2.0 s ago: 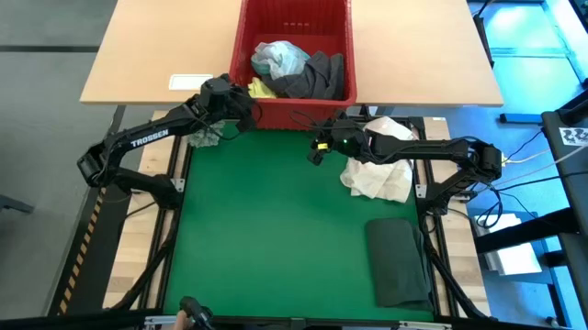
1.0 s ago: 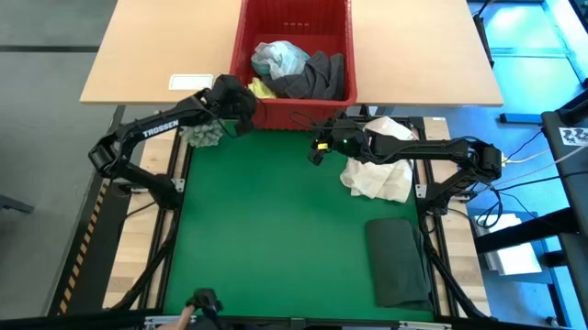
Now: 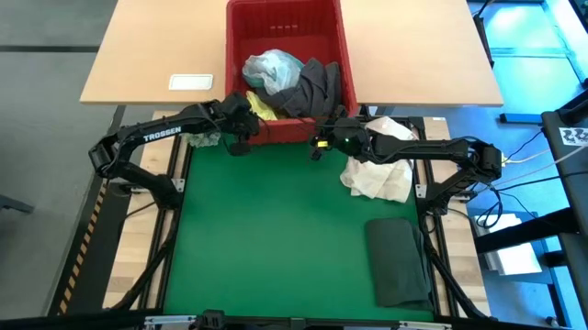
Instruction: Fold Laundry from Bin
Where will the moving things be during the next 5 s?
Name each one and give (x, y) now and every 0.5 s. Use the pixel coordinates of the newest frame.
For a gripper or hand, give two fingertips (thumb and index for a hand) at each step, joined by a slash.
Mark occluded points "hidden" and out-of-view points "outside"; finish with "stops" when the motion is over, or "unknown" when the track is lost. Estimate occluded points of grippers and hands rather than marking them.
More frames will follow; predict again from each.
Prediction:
dark gray shorts: (308, 93) (306, 98) (307, 104) (308, 105) (309, 105) (308, 81) (308, 87) (307, 103) (307, 120) (307, 133) (310, 136)
light blue garment: (273, 71) (271, 78) (271, 82) (272, 82) (272, 82) (278, 60) (291, 60) (294, 62) (298, 65) stops
yellow garment: (263, 108) (263, 116) (264, 121) (264, 122) (266, 122) (274, 103) (264, 95) (262, 93) (261, 91) stops
hand on the left: outside outside outside outside outside (194, 328)/(191, 319) (185, 322)/(187, 304) (179, 322)/(178, 305) (173, 322)/(170, 305) (172, 326)/(166, 310) outside
hand on the right: outside outside (336, 310)/(342, 292) (341, 292)/(346, 278) (334, 292)/(337, 280) outside outside outside outside outside outside
robot's left gripper: (253, 129)/(253, 136) (254, 142)/(253, 150) (255, 148)/(254, 156) (255, 149)/(254, 157) (254, 143)/(253, 151) (251, 116)/(252, 124) (250, 106)/(250, 113) (252, 100)/(253, 108) (242, 87)/(246, 101) (242, 83)/(248, 100) (266, 140)/(265, 155)
robot's right gripper: (304, 127)/(311, 117) (308, 101)/(317, 91) (299, 95)/(307, 85) (309, 98)/(316, 90) (307, 82)/(308, 81) (303, 66)/(303, 64) (301, 108)/(302, 106) (298, 167)/(298, 166) (300, 186)/(300, 184) (298, 204)/(298, 201) (298, 206)/(298, 203)

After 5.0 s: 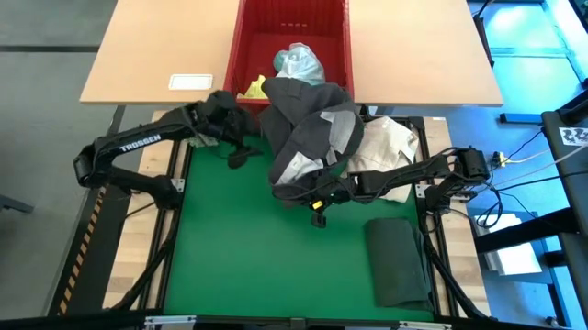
dark gray shorts: (310, 136) (310, 136) (310, 134) (308, 129) (307, 126) (305, 126) (301, 127) (290, 128) (279, 129) (268, 124) (268, 137)
robot's left gripper: (266, 140)/(265, 155) (278, 154)/(278, 166) (283, 168)/(283, 178) (275, 154)/(275, 154) (274, 152)/(274, 152) (274, 153)/(274, 153) (257, 148)/(257, 148) (232, 129)/(232, 129) (216, 101)/(216, 101) (204, 70)/(204, 70) (207, 84)/(207, 84)
robot's right gripper: (298, 206)/(298, 203) (298, 205)/(298, 202) (299, 202)/(299, 199) (309, 192)/(311, 181) (329, 157)/(336, 143) (344, 132)/(351, 122) (341, 127)/(342, 125) (327, 136)/(327, 136) (330, 130)/(330, 130) (332, 112)/(333, 112) (329, 120)/(329, 119)

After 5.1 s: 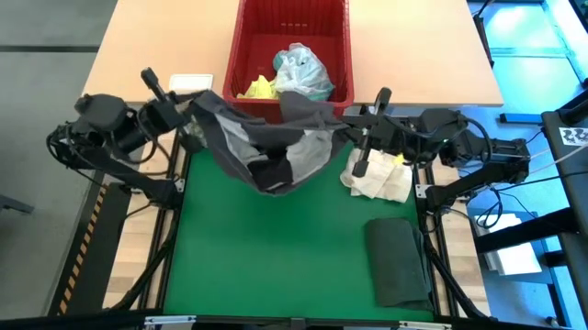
dark gray shorts: (269, 140) (269, 163) (270, 152) (274, 150) (280, 193) (278, 204) stops
robot's left gripper: (209, 91)/(209, 91) (212, 137)/(212, 137) (203, 107)/(203, 107) (225, 123)/(225, 123) (235, 203)/(235, 203) (231, 245)/(230, 249) (235, 265)/(231, 276) (242, 229)/(239, 239) (242, 196)/(243, 198) (219, 195)/(219, 195) (224, 195)/(224, 195)
robot's right gripper: (329, 123)/(329, 123) (325, 154)/(325, 153) (337, 122)/(337, 121) (335, 149)/(335, 149) (332, 223)/(332, 223) (331, 260)/(329, 252) (345, 288)/(340, 273) (320, 240)/(319, 228) (322, 187)/(322, 186) (333, 180)/(333, 180) (331, 180)/(332, 180)

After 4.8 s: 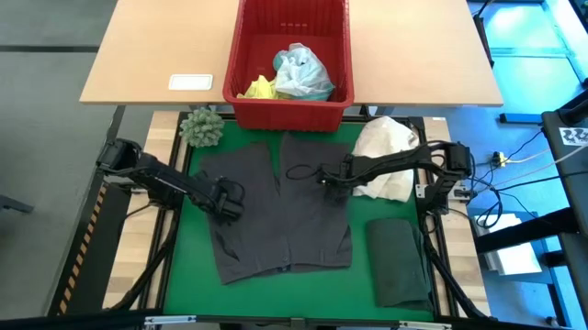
robot's left gripper: (213, 194)/(213, 194) (243, 214)/(243, 214) (246, 265)/(246, 265) (246, 278)/(245, 278) (246, 263)/(245, 269) (243, 275)/(240, 285) (243, 270)/(241, 280) (249, 273)/(245, 283) (253, 271)/(247, 279) (245, 268)/(240, 277) (244, 265)/(239, 274)
robot's right gripper: (337, 181)/(337, 181) (320, 196)/(320, 196) (316, 254)/(316, 253) (319, 271)/(318, 265) (328, 267)/(326, 255) (333, 266)/(331, 254) (333, 264)/(331, 251) (331, 260)/(329, 248) stops

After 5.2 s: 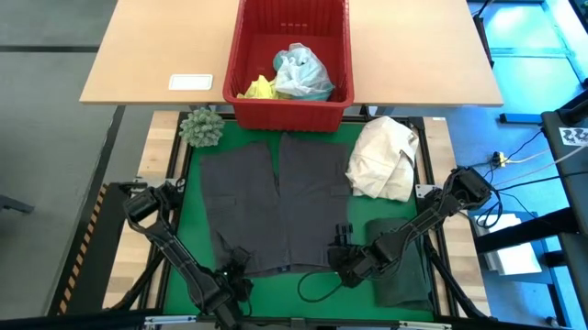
robot's left gripper: (242, 266)/(239, 272) (240, 274)/(240, 274) (240, 274)/(240, 274) (240, 274)/(240, 274) (239, 275)/(239, 275) (238, 275)/(238, 275) (232, 283)/(232, 283) (238, 288)/(236, 293) (238, 274)/(234, 286) (237, 270)/(236, 274) (231, 273)/(231, 273)
robot's right gripper: (329, 258)/(328, 245) (328, 259)/(326, 246) (336, 275)/(332, 262) (335, 271)/(332, 259) (335, 263)/(335, 262) (332, 260)/(332, 259) (335, 263)/(335, 263) (334, 264)/(334, 264) (334, 264)/(334, 264) (335, 264)/(335, 264) (337, 269)/(337, 269)

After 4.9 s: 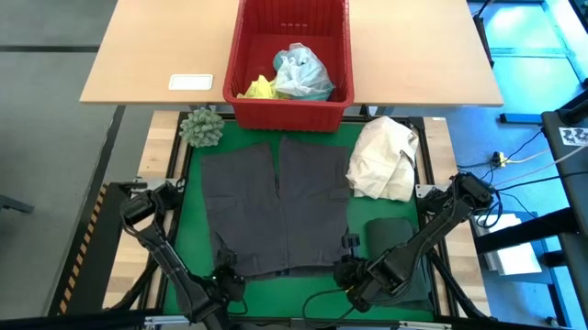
dark gray shorts: (277, 210) (277, 220) (277, 233) stops
robot's left gripper: (233, 271)/(233, 271) (226, 285)/(226, 285) (218, 300)/(218, 300) (218, 304)/(217, 306) (231, 283)/(230, 291) (233, 248)/(233, 249) (244, 220)/(244, 220) (260, 212)/(260, 212) (265, 206)/(265, 206) (266, 197)/(266, 197) (270, 198)/(270, 198)
robot's right gripper: (336, 266)/(336, 266) (337, 282)/(337, 282) (343, 298)/(343, 298) (343, 304)/(341, 299) (332, 291)/(328, 278) (310, 226)/(311, 219) (305, 204)/(308, 197) (297, 212)/(298, 205) (290, 205)/(291, 198) (288, 188)/(289, 181) (293, 184)/(295, 177)

